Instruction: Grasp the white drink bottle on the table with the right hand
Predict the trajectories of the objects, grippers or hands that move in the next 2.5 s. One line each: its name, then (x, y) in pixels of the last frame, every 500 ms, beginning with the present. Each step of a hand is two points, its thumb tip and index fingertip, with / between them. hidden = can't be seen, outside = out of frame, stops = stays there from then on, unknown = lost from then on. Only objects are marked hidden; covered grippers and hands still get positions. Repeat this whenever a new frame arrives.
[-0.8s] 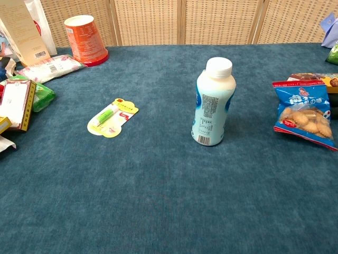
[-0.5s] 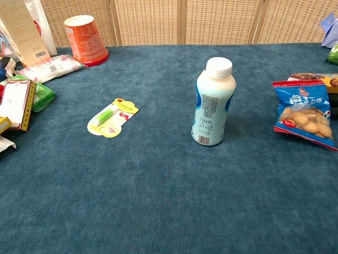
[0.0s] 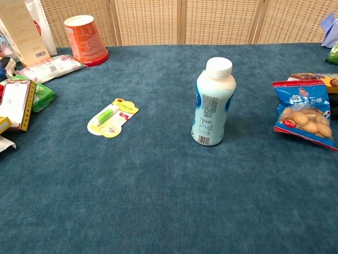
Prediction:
white drink bottle with light blue label: (213, 103) (213, 103) (213, 103) (209, 102) (221, 100) (211, 36)
right robot hand: outside (323, 134)/(306, 69) (251, 128)/(243, 68) (210, 126)/(209, 71) (209, 111)/(218, 73) (196, 40)/(210, 15)

